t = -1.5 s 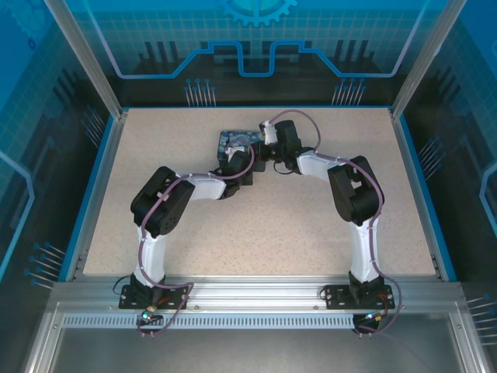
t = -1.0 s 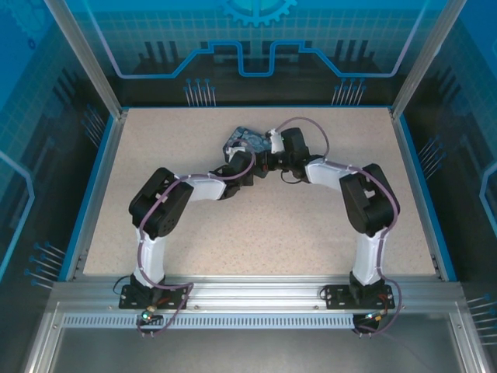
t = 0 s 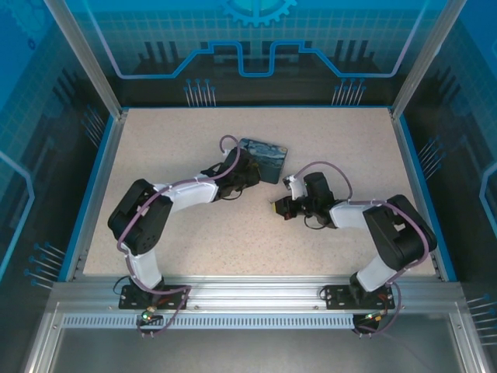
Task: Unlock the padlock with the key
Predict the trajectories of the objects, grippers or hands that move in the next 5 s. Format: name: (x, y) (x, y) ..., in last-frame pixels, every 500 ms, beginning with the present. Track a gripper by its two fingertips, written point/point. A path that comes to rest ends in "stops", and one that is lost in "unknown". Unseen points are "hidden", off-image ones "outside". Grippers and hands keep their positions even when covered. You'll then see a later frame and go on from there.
small silver key: (272, 204) (269, 194) (266, 185) (265, 182) (266, 181) (267, 180) (267, 180) (267, 178) stops
robot's left gripper: (251, 177)/(255, 175) (254, 178)/(258, 176) (256, 178)/(259, 176) (257, 178)/(260, 176) (258, 177)/(261, 175) stops
robot's right gripper: (274, 206)/(274, 206) (268, 196)/(268, 196) (267, 187)/(267, 187) (267, 185)/(267, 185) (267, 185)/(267, 185) (268, 184)/(268, 184) (268, 184)/(268, 184) stops

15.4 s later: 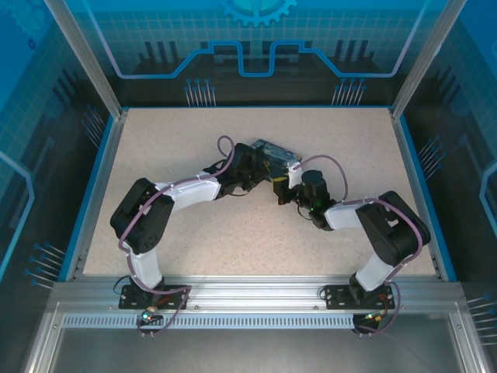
blue patterned box: (273, 161) (273, 160) (271, 159) (270, 159) (269, 159) (271, 160) (271, 161) (273, 162) (272, 166) (267, 174) (268, 185)
small padlock: (267, 169) (267, 168) (266, 166) (265, 166) (264, 166) (265, 167) (265, 168) (266, 169) (267, 171) (264, 177) (265, 188)
small silver key: (273, 177) (272, 176) (271, 174) (270, 175) (269, 176) (270, 175) (270, 175) (275, 178) (284, 186) (284, 195) (280, 204)
robot's left gripper: (264, 176)/(266, 174) (264, 175)/(266, 173) (263, 173)/(265, 171) (262, 174)/(264, 172) (262, 173)/(264, 171) (263, 174)/(265, 172) (262, 176)/(264, 174) (265, 176)/(267, 173) (262, 175)/(264, 173) (261, 187)/(263, 185) (264, 195)/(266, 193)
robot's right gripper: (273, 181)/(273, 181) (273, 181)/(273, 181) (273, 177)/(273, 177) (272, 178)/(272, 178) (270, 180)/(270, 180) (272, 178)/(272, 178) (271, 178)/(271, 178) (276, 186)/(276, 186) (291, 188)/(291, 188) (287, 200)/(287, 200) (284, 207)/(284, 207)

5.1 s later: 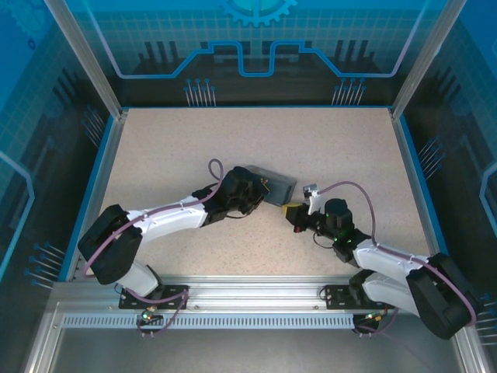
small silver key: (280, 204) (274, 201) (275, 196) stops
robot's right gripper: (284, 207)/(284, 207) (278, 204)/(278, 204) (280, 198)/(280, 198) (276, 200)/(276, 200) (278, 198)/(278, 198) stops

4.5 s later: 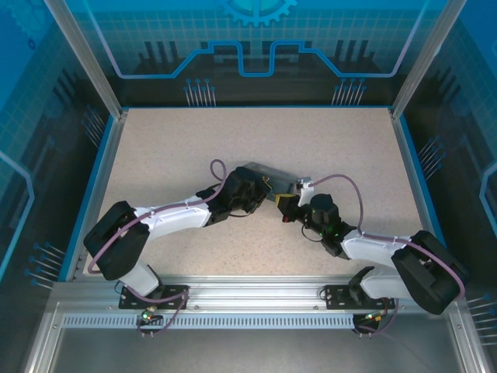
blue patterned box: (271, 183) (271, 182) (270, 182) (266, 180) (264, 178) (263, 178) (264, 178) (265, 177) (262, 175) stops

